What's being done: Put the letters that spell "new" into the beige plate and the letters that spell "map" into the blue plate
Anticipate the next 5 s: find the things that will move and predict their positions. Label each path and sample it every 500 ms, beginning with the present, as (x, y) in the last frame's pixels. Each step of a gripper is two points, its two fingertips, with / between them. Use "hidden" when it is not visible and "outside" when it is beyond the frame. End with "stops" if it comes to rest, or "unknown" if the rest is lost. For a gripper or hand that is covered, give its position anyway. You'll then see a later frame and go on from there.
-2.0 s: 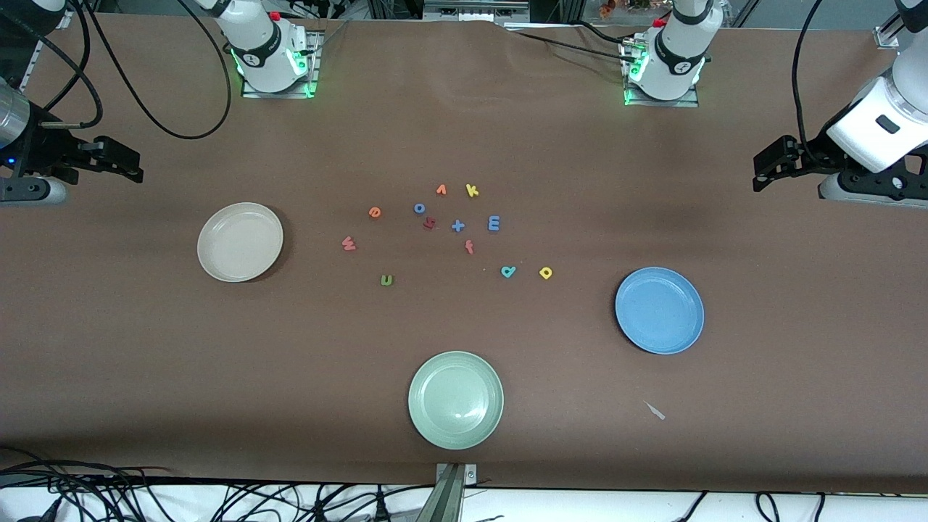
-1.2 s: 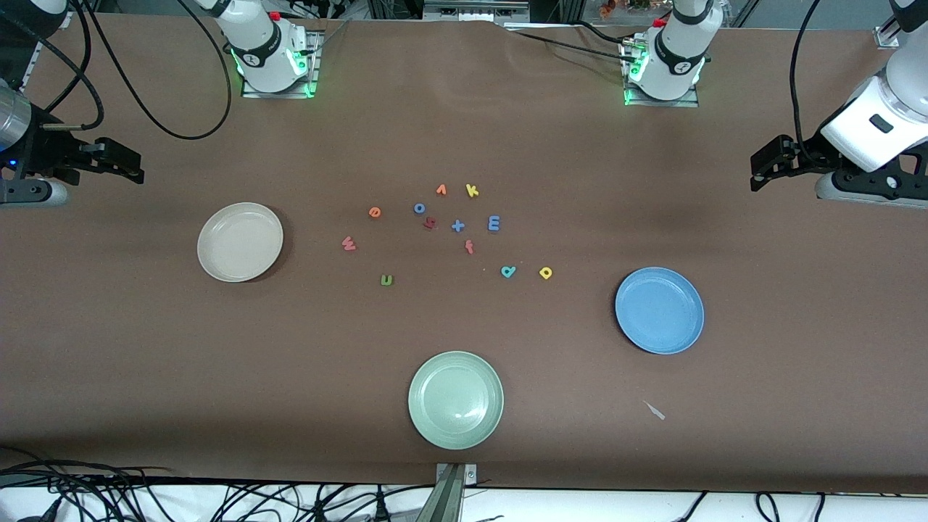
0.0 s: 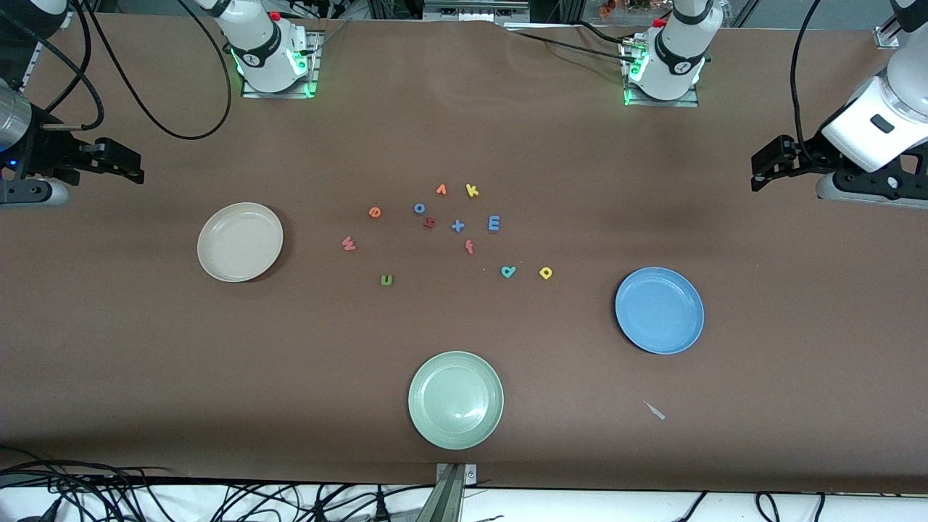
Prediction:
robot's left gripper: (754, 186)/(814, 192) (758, 186)/(818, 192) (743, 183)/(803, 191) (742, 183)/(802, 192) (731, 181)/(791, 191) (732, 181)/(792, 191) (750, 183)/(812, 190) (751, 183)/(812, 189) (735, 185)/(795, 191) (712, 188)/(769, 196) (617, 213)/(664, 229)
robot's right gripper: (82, 180)/(140, 179) (82, 180)/(140, 179) (82, 180)/(140, 179) (82, 180)/(140, 179) (82, 180)/(140, 179) (82, 180)/(140, 179) (82, 180)/(140, 179) (82, 180)/(140, 179) (82, 180)/(140, 179) (86, 182)/(144, 181) (134, 196)/(189, 190)

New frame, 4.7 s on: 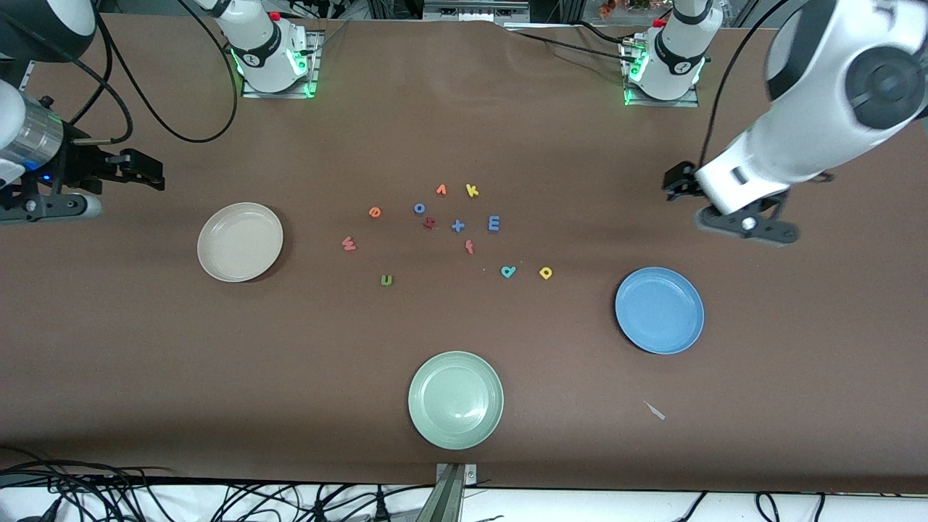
robot's left gripper: (669, 196)/(721, 208) (583, 230)/(626, 247) (509, 238)/(545, 258) (495, 252)/(526, 272) (494, 256)/(524, 276) (493, 261)/(512, 275) (507, 271)/(516, 278) (589, 282)/(600, 290) (651, 301)/(661, 309) (645, 297)/(667, 315) (619, 284)/(654, 308)
robot's right gripper: (105, 189)/(162, 185) (173, 213)/(223, 204) (268, 250)/(311, 238) (306, 250)/(344, 237) (320, 247)/(355, 232) (324, 249)/(358, 235) (331, 249)/(356, 238) (337, 249)/(352, 242) (341, 250)/(350, 245) (283, 246)/(294, 242) (242, 246)/(256, 243)

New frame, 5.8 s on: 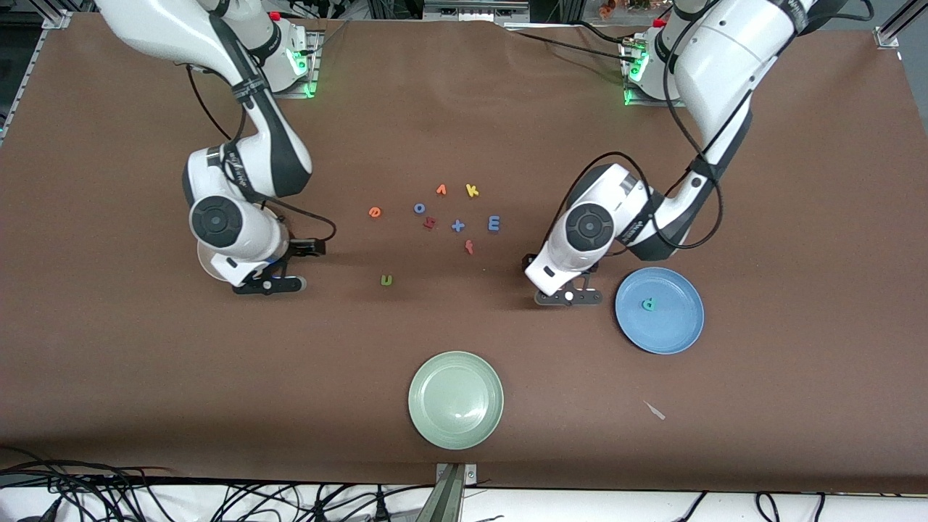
robot's left gripper: (536, 269)/(575, 269) (524, 269)/(558, 267) (528, 270)/(560, 269) (538, 272)/(551, 272) (557, 273)/(569, 274) (630, 288)/(643, 291) (662, 290)/(675, 293) (658, 286)/(672, 290) (609, 275)/(646, 288) (513, 230)/(551, 239) (478, 219)/(512, 225)
robot's right gripper: (273, 255)/(314, 253) (335, 256)/(374, 261) (353, 266)/(391, 272) (360, 273)/(396, 279) (370, 277)/(402, 280) (381, 281)/(391, 282) (368, 277)/(378, 277) (328, 256)/(338, 254) (286, 228)/(296, 224) (260, 231)/(270, 227) (241, 238)/(266, 230)

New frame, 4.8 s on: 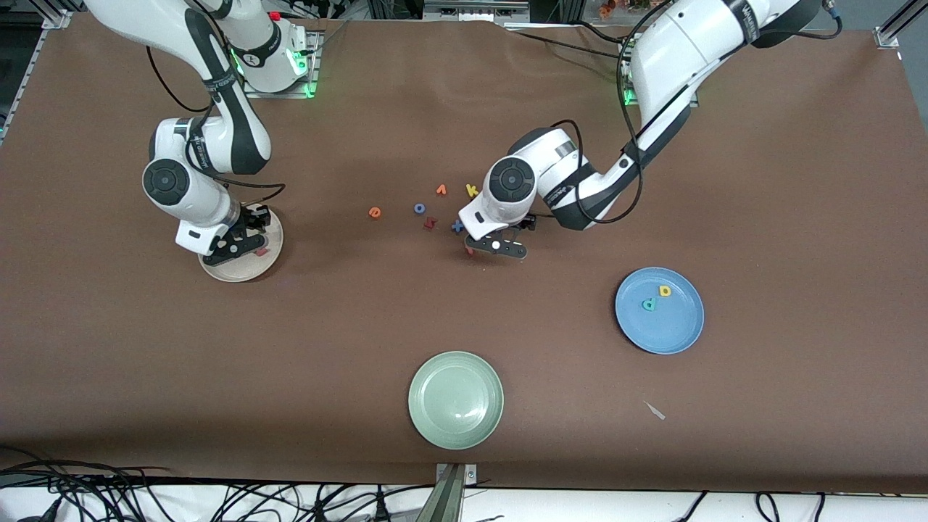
robot's left gripper: (482, 217)/(519, 225) (479, 220)/(505, 225) (491, 223)/(501, 225) (541, 235)/(552, 237) (618, 281)/(630, 284) (633, 311)/(644, 315) (631, 313)/(645, 319) (626, 306)/(667, 323) (676, 268)/(732, 278) (740, 219)/(798, 220) (741, 196)/(797, 193)
robot's right gripper: (246, 236)/(261, 230) (267, 234)/(304, 226) (326, 212)/(363, 214) (341, 206)/(376, 212) (352, 203)/(386, 209) (358, 207)/(388, 212) (364, 210)/(388, 214) (368, 212)/(383, 215) (371, 213)/(381, 215) (357, 219)/(368, 220) (279, 226)/(291, 224)

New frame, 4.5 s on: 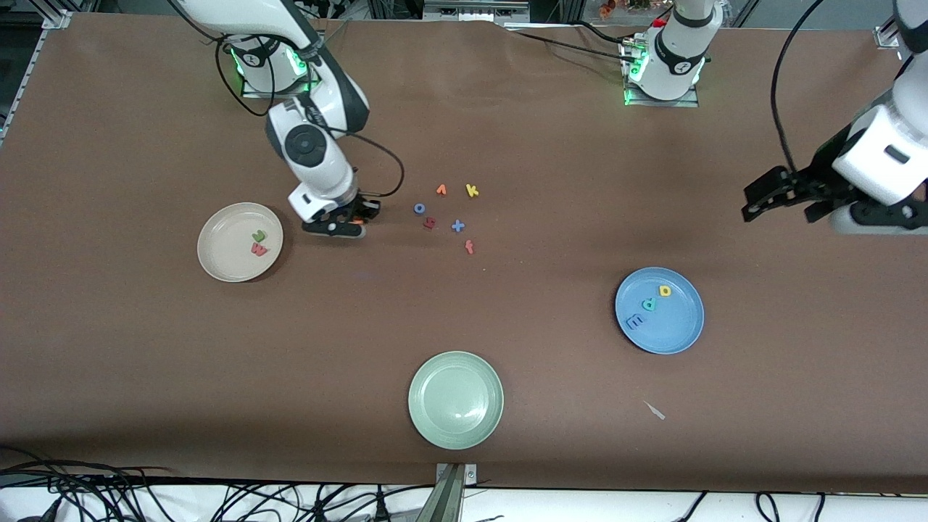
orange letter e: (357, 219) hidden (257, 232) stops
robot's left gripper: (743, 217)/(801, 218) (742, 195)/(797, 193) (737, 182)/(795, 181) stops
robot's right gripper: (355, 219)/(366, 220) (277, 226)/(289, 224) (239, 229)/(259, 226) (201, 215)/(246, 207) (174, 200)/(223, 191) (126, 196)/(181, 189) (107, 186)/(163, 180) (84, 178)/(142, 173) stops

